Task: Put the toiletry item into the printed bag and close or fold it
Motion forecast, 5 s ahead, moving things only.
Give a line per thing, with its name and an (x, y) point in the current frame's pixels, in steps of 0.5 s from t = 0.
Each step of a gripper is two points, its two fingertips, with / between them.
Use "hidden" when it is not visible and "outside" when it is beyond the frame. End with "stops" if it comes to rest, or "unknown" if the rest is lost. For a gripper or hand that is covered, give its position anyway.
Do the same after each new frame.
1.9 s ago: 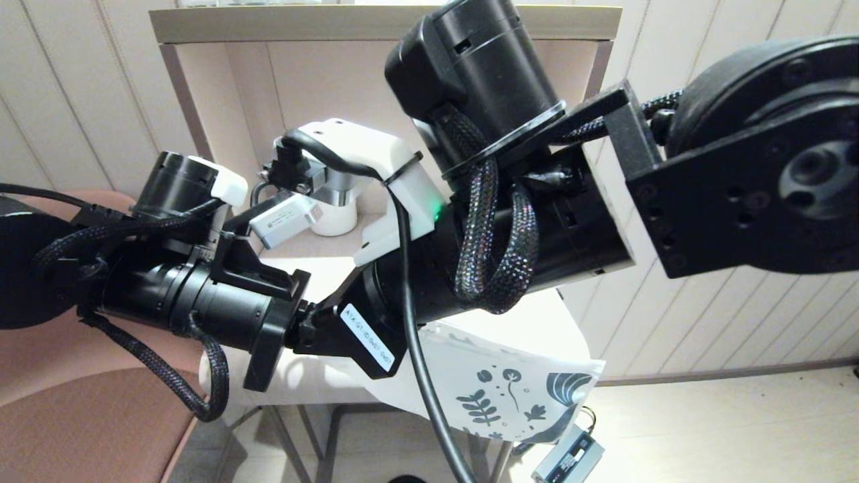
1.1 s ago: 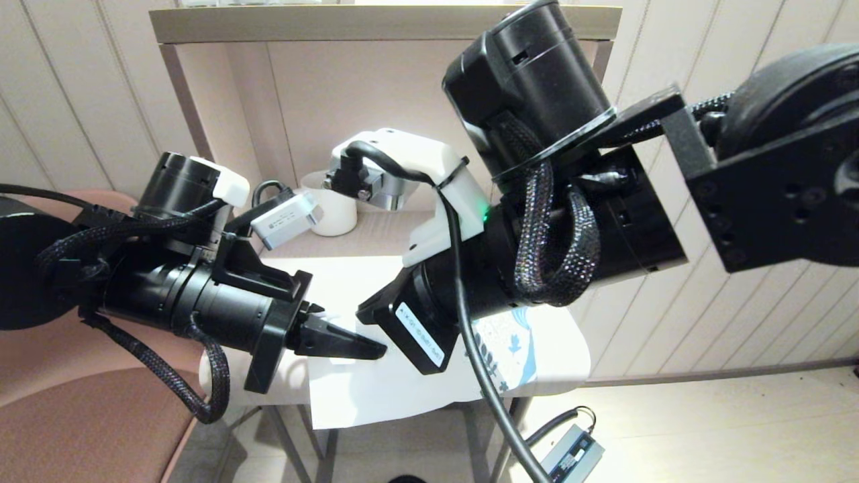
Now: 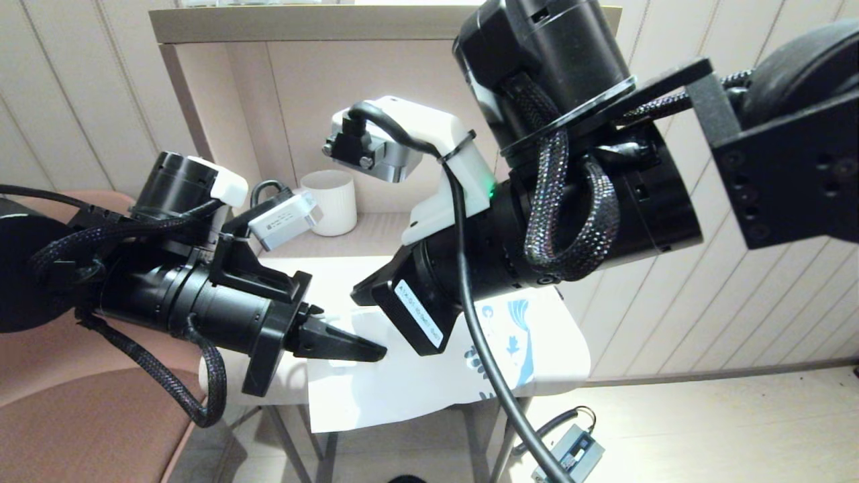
robot's right gripper: (354, 294)/(356, 291) (354, 286)/(356, 284) (343, 306)/(379, 261) (328, 320)/(385, 251) (297, 343)/(363, 260) (300, 355)/(366, 269) (303, 362)/(368, 272) (299, 379)/(362, 283) (297, 371)/(362, 277) (294, 366)/(360, 273) (316, 342)/(346, 298)

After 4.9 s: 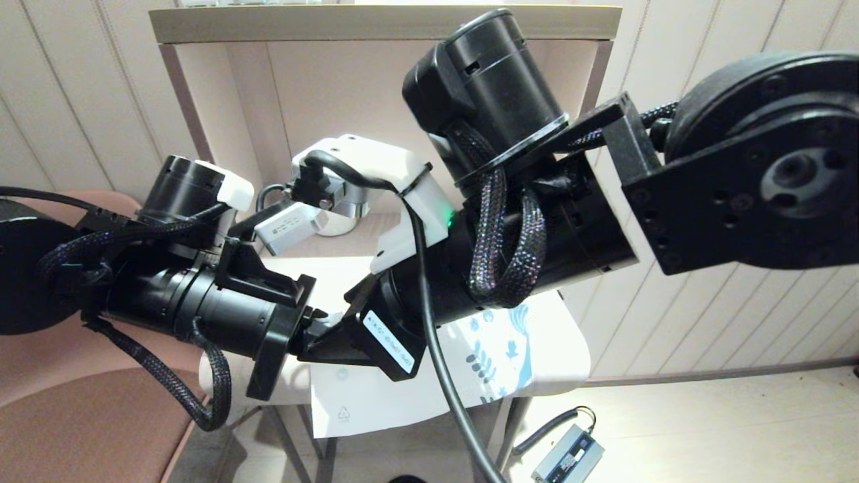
white zip bag with blue leaf print: (423, 362) (435, 364) (447, 365) (459, 372) (467, 377) (466, 376) (467, 377) (468, 380) (470, 382) stops
robot's right gripper: (314, 344)/(348, 295) (329, 325)/(336, 315) (338, 335)/(345, 325) (366, 332)/(368, 328) (366, 329)/(368, 326) (362, 329)/(364, 326) (359, 327)/(361, 324) (355, 328)/(360, 320) (357, 326)/(359, 323) (356, 327)/(358, 324) (337, 353)/(367, 299)

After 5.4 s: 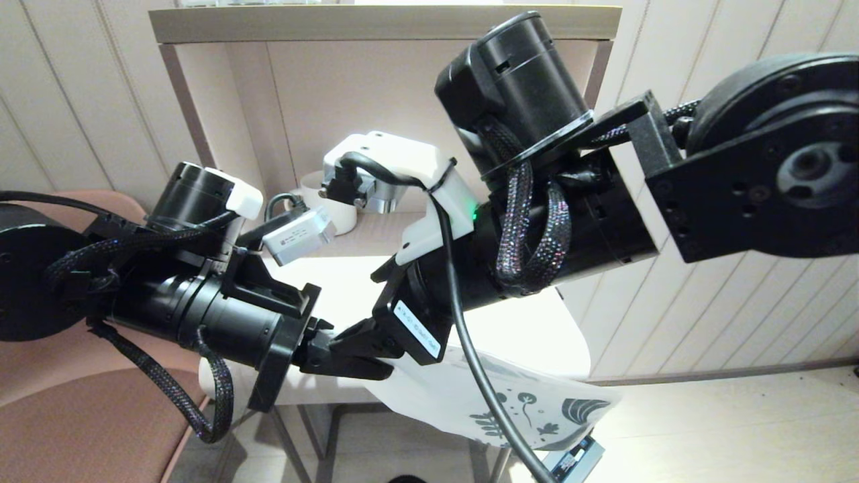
robot's right gripper: (323, 361)/(365, 287) (316, 367)/(364, 285) (296, 396)/(349, 302) (299, 393)/(354, 296) (302, 385)/(358, 285) (326, 380)/(370, 287) (322, 384)/(367, 292) (323, 389)/(366, 296) (341, 360)/(358, 319) (347, 340)/(349, 336) (345, 339)/(346, 336)

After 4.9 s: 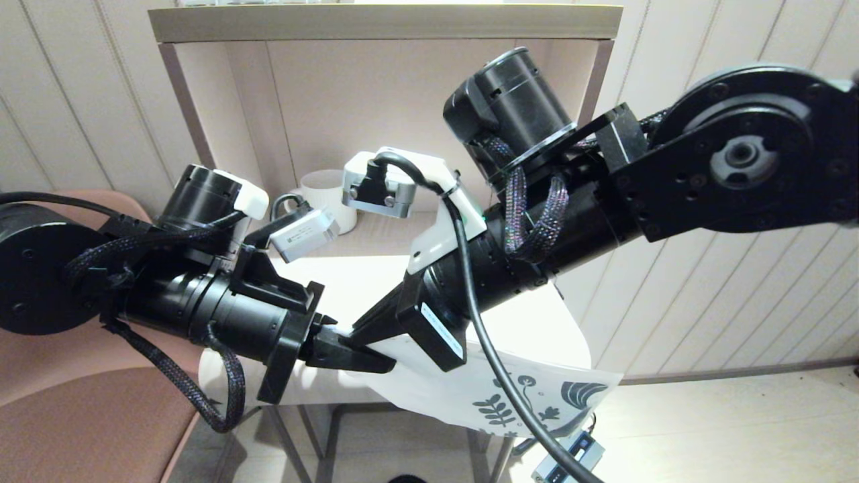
robot's right gripper: (345, 339)/(346, 336) (341, 351)/(352, 325) (329, 377)/(357, 309) (324, 387)/(359, 302) (314, 383)/(354, 292) (315, 385)/(356, 292) (316, 390)/(356, 295) (316, 388)/(357, 293) (316, 388)/(356, 294) (330, 351)/(346, 314) (339, 335)/(340, 333)

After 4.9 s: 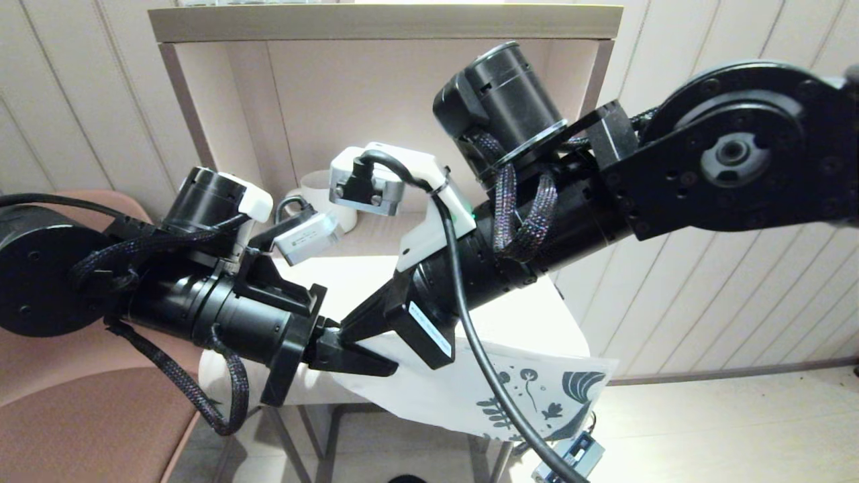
white zip bag with blue leaf print: (466, 377) (467, 381) (458, 379) (449, 377) (446, 373) (446, 375) (450, 377) (450, 370) (450, 362) (442, 359) (440, 347)
robot's left gripper: (394, 360)/(394, 362) (394, 360)/(394, 362) (394, 360)/(394, 362) (394, 359)/(394, 361) (394, 360)/(394, 362) (394, 360)/(394, 362) (394, 359)/(394, 361) (394, 359)/(395, 361) (397, 352)/(397, 354) (397, 350)/(397, 352) (393, 337)/(393, 338)
robot's right gripper: (338, 334)/(339, 332) (349, 342)/(350, 339) (377, 338)/(378, 335) (425, 331)/(425, 329) (491, 324)/(491, 321) (547, 326)/(547, 324) (584, 332)/(584, 330) (589, 333)/(590, 330) (579, 314)/(579, 312) (568, 311)/(573, 282) (563, 289)/(572, 251)

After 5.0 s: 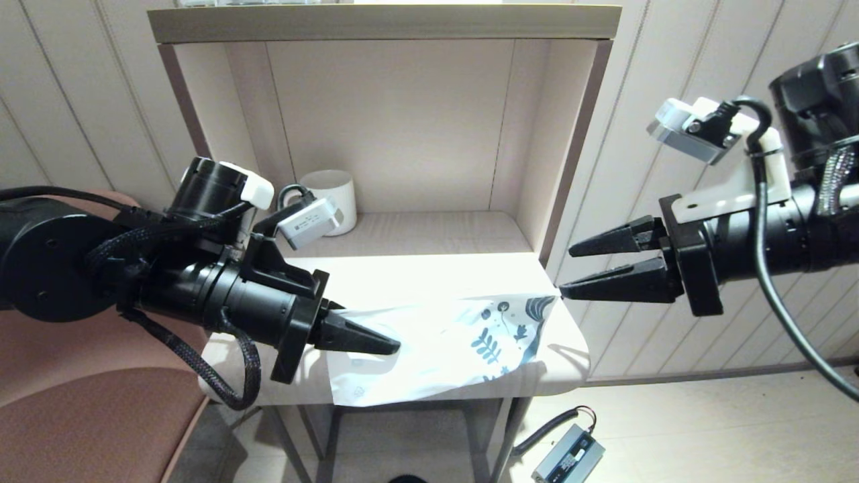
white zip bag with blue leaf print: (440, 347) (404, 268) (396, 262) (400, 273) (404, 282) stops
robot's left gripper: (393, 337)/(393, 338) (369, 264)/(369, 265) (364, 250)/(370, 255) (348, 235)/(368, 247) (305, 204)/(320, 215) (205, 239)/(205, 240) outside outside outside outside outside
robot's right gripper: (563, 289)/(572, 251) (577, 286)/(577, 284) (589, 298)/(590, 296) (591, 304)/(591, 302) (600, 304)/(600, 302) (649, 289)/(649, 287) (764, 326)/(765, 325) outside/(715, 368) outside stops

